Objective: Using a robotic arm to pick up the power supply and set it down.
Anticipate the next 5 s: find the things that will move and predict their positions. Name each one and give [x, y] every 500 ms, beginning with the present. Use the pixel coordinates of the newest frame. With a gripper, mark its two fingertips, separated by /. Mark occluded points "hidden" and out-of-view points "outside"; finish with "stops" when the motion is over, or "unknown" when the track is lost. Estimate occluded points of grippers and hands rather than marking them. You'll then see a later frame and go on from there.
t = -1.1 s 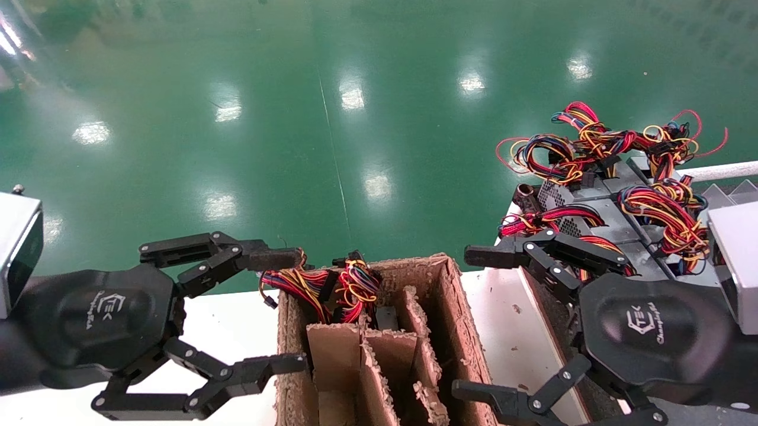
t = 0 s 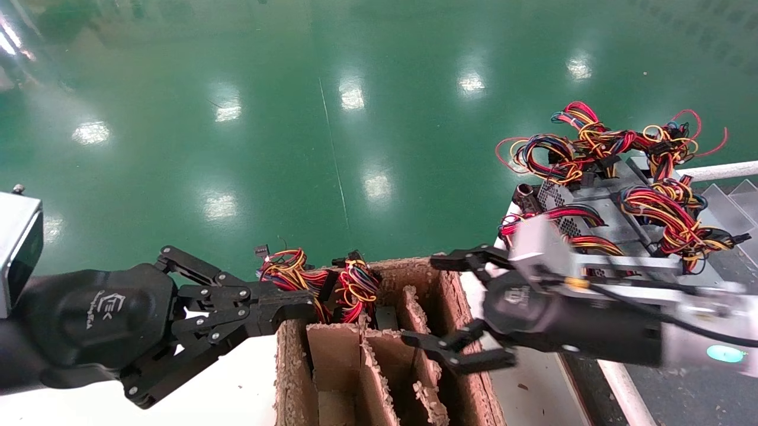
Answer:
gray power supply with colored cables: [370, 310] [370, 310] [370, 310] [373, 303] [392, 267] [475, 175] [618, 33] hidden hidden hidden [727, 270]
robot's left gripper: [315, 313]/[315, 299] [314, 315]/[314, 297] [309, 339]/[310, 277] [295, 369]/[298, 257] [288, 381]/[292, 250] stops
robot's right gripper: [404, 336]/[425, 277] [363, 323]/[386, 276] [356, 307]/[375, 276] [358, 289]/[366, 277] [375, 237]/[379, 231] [491, 43]/[497, 37] outside outside outside outside outside

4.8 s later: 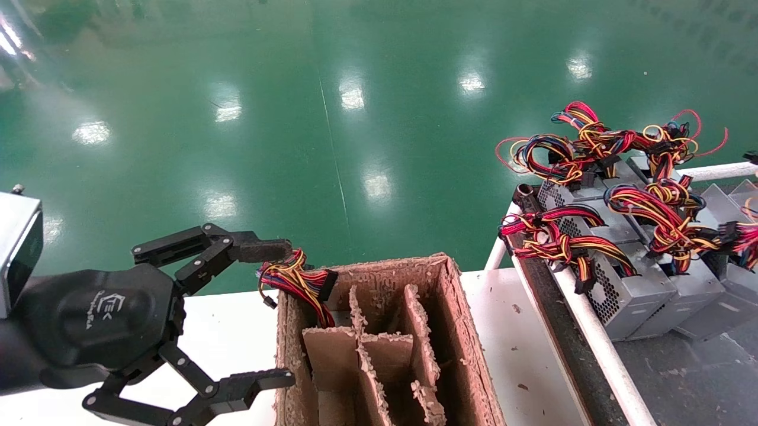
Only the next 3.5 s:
gray power supply with colored cables: [731, 275] [721, 263] stops
robot's right gripper: outside outside outside [693, 191]/[720, 163] [607, 236]/[636, 188] [538, 284]/[559, 218] [477, 353]/[487, 261] [451, 402]/[456, 288]

